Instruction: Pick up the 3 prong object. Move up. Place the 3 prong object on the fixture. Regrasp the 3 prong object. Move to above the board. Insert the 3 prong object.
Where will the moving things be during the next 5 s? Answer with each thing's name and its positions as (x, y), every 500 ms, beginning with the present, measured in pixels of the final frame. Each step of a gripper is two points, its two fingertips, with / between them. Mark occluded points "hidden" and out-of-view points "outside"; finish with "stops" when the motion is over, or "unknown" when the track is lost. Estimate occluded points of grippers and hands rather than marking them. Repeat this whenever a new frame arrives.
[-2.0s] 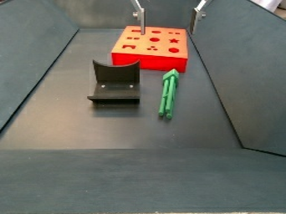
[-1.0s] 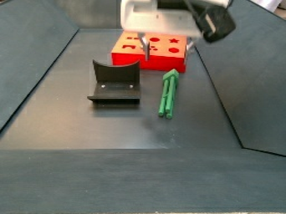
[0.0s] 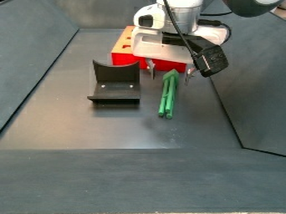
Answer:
green three-prong object: (169, 92) (170, 93) (170, 93) (171, 93) (170, 93) (172, 82) (174, 65) (174, 52) (172, 44) (160, 41) (141, 40)
gripper: (155, 78)/(184, 83) (157, 81)/(186, 85) (165, 83)/(178, 84) (165, 82)/(178, 84) (165, 83)/(178, 84) (166, 74)/(179, 76) (167, 59)/(182, 60) (170, 36)/(186, 38) (168, 28)/(184, 29) (150, 40)/(165, 40) (132, 46)/(147, 46)

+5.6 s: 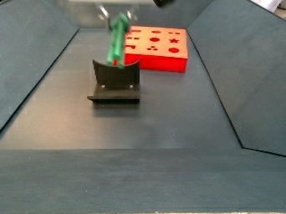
green three-prong object: (118, 39) (118, 30) (118, 28) (118, 34) (118, 58) (117, 66) stops
gripper: (110, 29)/(126, 30) (109, 16)/(125, 16) (109, 13)/(125, 12) (110, 15)/(126, 15) (111, 42)/(125, 42) (103, 52)/(134, 52) (98, 29)/(132, 30) (94, 4)/(130, 4) outside outside outside

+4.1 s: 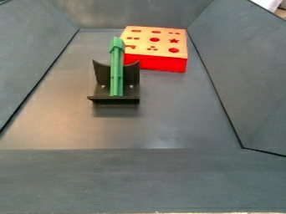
green three-prong object: (117, 66) (117, 66) (117, 66) (117, 66) (117, 66) (117, 66) (117, 66) (117, 66) (117, 66) (116, 62) (114, 44)
gripper: outside outside outside outside outside outside outside (98, 27)/(133, 24) (101, 49)/(133, 46) (110, 60)/(124, 59) (108, 33)/(122, 33)

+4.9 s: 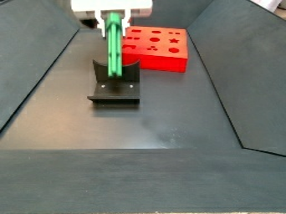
green three-prong object: (114, 44) hidden hidden hidden hidden hidden hidden hidden (151, 1) (150, 2) (148, 4)
gripper: (108, 39)/(123, 39) (106, 10)/(121, 10) outside outside outside outside outside outside outside outside outside

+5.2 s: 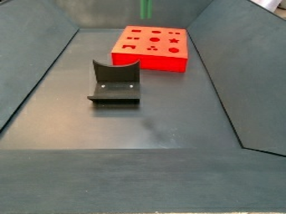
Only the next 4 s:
green three-prong object: (147, 4) (148, 8) (150, 11) (152, 15) (154, 20) (150, 22) (154, 22) (153, 23) (154, 27)
gripper: outside outside outside outside (155, 6)/(161, 8) (149, 8)/(155, 10) (153, 8)/(159, 10) (153, 8)/(159, 10) (154, 12)/(160, 14)

